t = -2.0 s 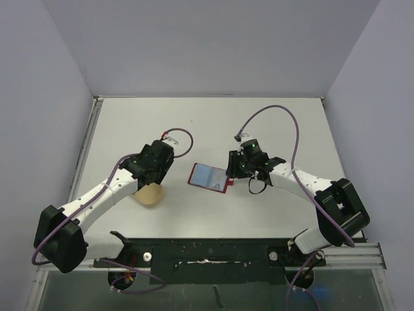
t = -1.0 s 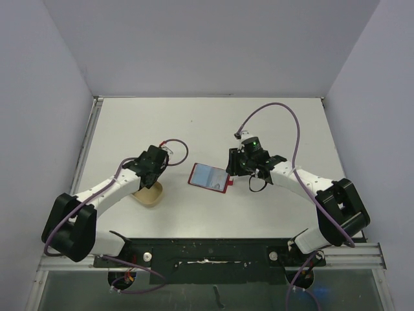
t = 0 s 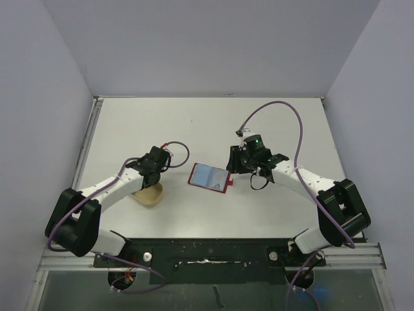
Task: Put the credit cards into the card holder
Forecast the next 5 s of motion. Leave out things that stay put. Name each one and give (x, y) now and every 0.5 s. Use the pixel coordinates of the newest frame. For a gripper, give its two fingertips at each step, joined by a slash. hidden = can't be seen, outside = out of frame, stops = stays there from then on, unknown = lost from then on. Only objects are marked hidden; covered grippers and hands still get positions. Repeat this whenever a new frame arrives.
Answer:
grey credit card with black stripe: hidden hidden hidden hidden hidden (155, 174) (183, 176) (199, 176) (201, 176) (208, 171) (215, 169)
robot's left gripper: (135, 174)/(140, 178) (137, 175)/(139, 177) (140, 178)/(140, 178) (142, 177)/(142, 177) (147, 170)/(147, 170) (158, 161)/(158, 161) (183, 168)/(183, 168) (194, 170)/(194, 170) (194, 170)/(194, 170) (184, 166)/(191, 168) (181, 170)/(187, 170)
robot's right gripper: (227, 168)/(233, 168) (227, 168)/(233, 168) (227, 168)/(232, 168) (227, 168)/(232, 168) (224, 168)/(229, 168) (211, 165)/(216, 165) (203, 157)/(207, 156) (202, 164)/(205, 162) (205, 167)/(205, 167) (212, 163)/(212, 163) (220, 159)/(220, 159)

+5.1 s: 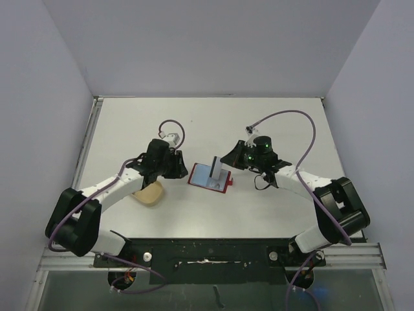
grey credit card with black stripe: (217, 168) (217, 166) (218, 168) (219, 172) (218, 175) stops
robot's left gripper: (182, 172)/(187, 172) (187, 177)/(190, 177) (190, 183)/(191, 183) (193, 185)/(194, 185) (193, 186)/(194, 185) (193, 185)/(194, 185) (193, 186)/(195, 186) (196, 187)/(198, 187) (195, 184)/(198, 183) stops
robot's right gripper: (221, 160)/(221, 160) (223, 158)/(223, 158) (223, 160)/(223, 160) (223, 164)/(223, 164) (223, 169)/(223, 169) (221, 170)/(221, 170) (218, 171)/(218, 171) (215, 169)/(218, 170) (215, 167)/(223, 170) (211, 170)/(220, 172) (207, 167)/(215, 170)

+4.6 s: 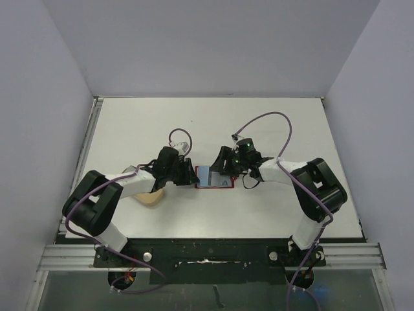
robot's left gripper: (196, 181)/(199, 181) (196, 181)/(199, 181) (197, 180)/(199, 180) (197, 182)/(199, 181) (197, 182)/(198, 182) (196, 182)/(199, 182) (195, 174)/(199, 174) (198, 173)/(202, 172) (201, 174)/(205, 173) stops
robot's right gripper: (210, 169)/(219, 172) (206, 167)/(214, 170) (211, 170)/(220, 173) (207, 170)/(216, 173) (206, 172)/(213, 174) (209, 174)/(214, 175) (213, 175)/(216, 175) stops

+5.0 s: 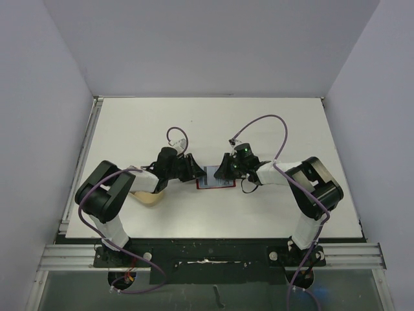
grey credit card with black stripe: (211, 176) (211, 176) (211, 174) (214, 173) (219, 174) (221, 176) stops
robot's left gripper: (203, 175)/(206, 174) (205, 175)/(208, 174) (208, 173)/(210, 172) (212, 172)/(215, 171) (216, 169)/(218, 169) (220, 169)/(223, 169) (197, 160)/(201, 160) (148, 155)/(160, 156) (133, 163)/(145, 167) (135, 173)/(144, 177) (133, 173)/(142, 178)
robot's right gripper: (214, 176)/(214, 176) (214, 176)/(214, 176) (213, 176)/(214, 176) (214, 177)/(216, 177) (223, 171)/(228, 172) (230, 170)/(239, 171) stops

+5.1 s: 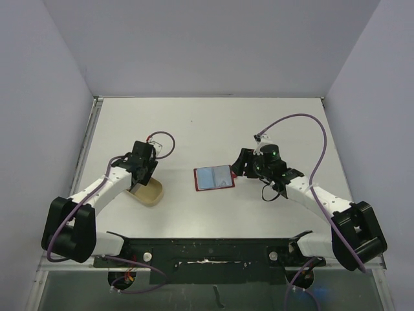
grey credit card with black stripe: (135, 182) (135, 182) (135, 182) (135, 182) (136, 180) (149, 170) (183, 167) (193, 171) (199, 172) (203, 176) (205, 180)
robot's left gripper: (133, 174)/(141, 178) (133, 175)/(138, 177) (135, 176)/(138, 177) (136, 176)/(137, 176) (138, 169)/(138, 169) (154, 154)/(154, 154) (184, 159)/(184, 159) (189, 165)/(189, 165) (196, 166)/(196, 166) (200, 169)/(200, 169) (203, 173)/(203, 173)
robot's right gripper: (231, 168)/(242, 169) (232, 167)/(242, 168) (231, 167)/(242, 168) (231, 167)/(242, 168) (230, 165)/(241, 165) (227, 163)/(239, 164) (225, 167)/(235, 167) (225, 177)/(229, 177) stops

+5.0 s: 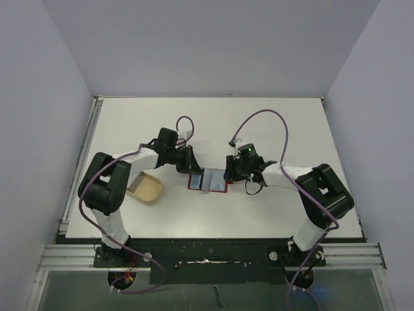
grey credit card with black stripe: (205, 179) (205, 181) (206, 180) (209, 180) (210, 179) (210, 179) (211, 179) (213, 179) stops
robot's left gripper: (203, 173)/(203, 173) (203, 175)/(203, 175) (203, 174)/(203, 174) (205, 173)/(205, 173) (207, 172)/(207, 172) (203, 170)/(207, 169) (204, 174)/(208, 172) (207, 176)/(211, 175) (214, 177)/(218, 176) (212, 177)/(218, 176) (177, 154)/(189, 155)
robot's right gripper: (224, 177)/(227, 176) (224, 177)/(227, 176) (224, 177)/(227, 176) (224, 177)/(227, 176) (223, 176)/(226, 176) (222, 177)/(229, 177) (225, 180)/(231, 180) (226, 180)/(229, 181) (225, 180)/(227, 180) (229, 179)/(231, 179) (228, 174)/(236, 175)

